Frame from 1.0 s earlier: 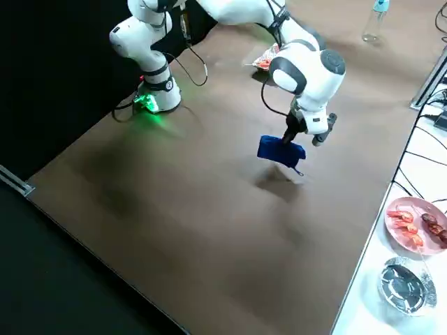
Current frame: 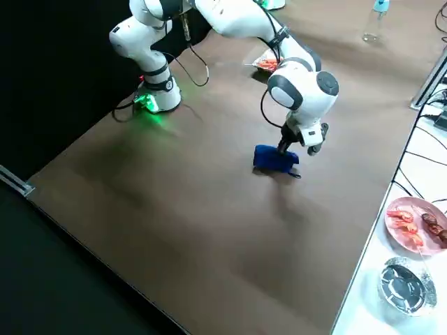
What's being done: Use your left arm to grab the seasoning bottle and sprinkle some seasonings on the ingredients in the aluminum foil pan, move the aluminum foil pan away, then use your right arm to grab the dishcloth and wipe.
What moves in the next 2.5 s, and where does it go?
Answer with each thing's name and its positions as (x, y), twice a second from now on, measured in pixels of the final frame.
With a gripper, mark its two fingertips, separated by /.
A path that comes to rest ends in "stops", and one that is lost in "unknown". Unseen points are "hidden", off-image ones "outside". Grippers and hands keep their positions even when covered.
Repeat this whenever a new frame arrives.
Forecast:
robot's right gripper: (279, 153)/(282, 148) (285, 154)/(293, 137) (305, 106)/(311, 87) (285, 55)/(292, 38) (277, 46)/(284, 29) (275, 47)/(283, 30)

